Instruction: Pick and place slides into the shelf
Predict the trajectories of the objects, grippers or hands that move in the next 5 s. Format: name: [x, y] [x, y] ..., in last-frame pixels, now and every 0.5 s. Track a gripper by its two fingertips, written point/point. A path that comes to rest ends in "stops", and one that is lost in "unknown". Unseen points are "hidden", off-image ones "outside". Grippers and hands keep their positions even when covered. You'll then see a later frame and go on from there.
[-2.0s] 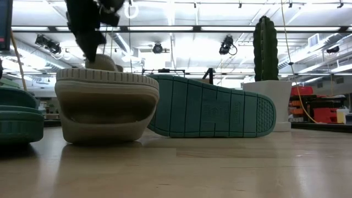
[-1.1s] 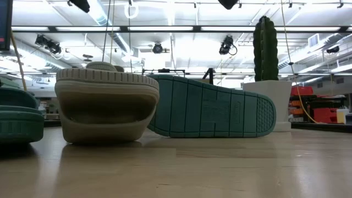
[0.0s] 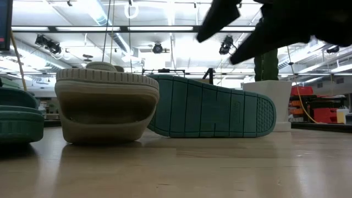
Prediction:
beige slide sandal: [107, 106] [107, 106] [107, 106] [104, 100] [89, 68] [119, 34] [152, 13] [157, 8] hidden hidden hidden
green slide sandal: [202, 107] [202, 107] [202, 107] [202, 107] [202, 107] [217, 92] [219, 98] [203, 124] stops
robot's right gripper: [230, 64]/[198, 42] [200, 69]/[167, 31] [165, 113]/[137, 68] [131, 104]/[116, 67] [94, 36]/[93, 33] outside outside outside outside outside outside

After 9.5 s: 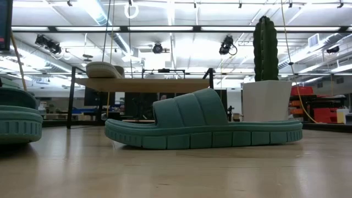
beige slide sandal: hidden [135, 2] [146, 7] [151, 29] [139, 47] [136, 47] [136, 47] [140, 51] [141, 52] [141, 52] [142, 56]
robot's left gripper: outside outside [139, 11]/[142, 7] [147, 40]/[150, 36] [133, 50]/[136, 47] [129, 51]/[132, 48] [130, 52]/[133, 48] [133, 55]/[136, 52] [134, 57]/[137, 54] [133, 58]/[137, 54] [131, 60]/[135, 56]

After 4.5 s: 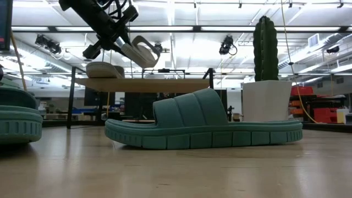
beige slide sandal: [141, 52] [142, 56] [143, 59] [144, 63] [141, 63] [139, 63] [138, 64] [138, 64] [136, 65] [135, 69] [135, 69]
robot's left gripper: [133, 58]/[137, 54] [131, 60]/[135, 56] [132, 59]/[138, 53] [131, 60]/[136, 56] [130, 60]/[134, 57] [127, 61]/[132, 57] [127, 61]/[135, 55] [125, 62]/[135, 55] [121, 65]/[132, 58] [123, 52]/[132, 43] [132, 40]/[139, 31]

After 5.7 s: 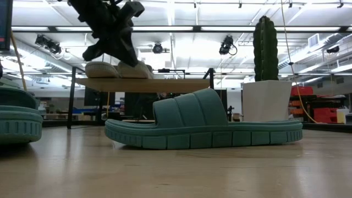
robot's left gripper: [136, 64]/[138, 62] [134, 66]/[135, 65] [132, 66]/[133, 66] [130, 67]/[131, 67] [130, 68]/[131, 67] [129, 56]/[130, 55] [96, 22]/[96, 21] [61, 16]/[61, 14] [54, 13]/[54, 11] [55, 14]/[55, 14] [59, 15]/[59, 14]
robot's right gripper: outside outside outside outside outside outside outside [224, 35]/[231, 53] [218, 50]/[234, 75] [214, 55]/[234, 80] [200, 65]/[219, 88]

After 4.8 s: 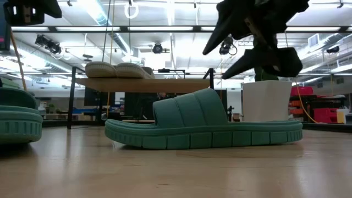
green slide sandal: [203, 124] [203, 124] [189, 117] [174, 110] [161, 57] [201, 13] [208, 8] [194, 0] [177, 2] [171, 3] [165, 4]
robot's left gripper: [58, 15]/[58, 13] [60, 16]/[60, 14] [60, 16]/[60, 15] [60, 18]/[60, 17] [57, 19]/[58, 16] [60, 4]/outside outside outside outside outside [120, 5]/outside
robot's right gripper: [204, 56]/[223, 79] [182, 75]/[203, 101] [162, 78]/[176, 94] [167, 69]/[168, 71] [172, 22]/[173, 23] outside outside outside outside outside outside

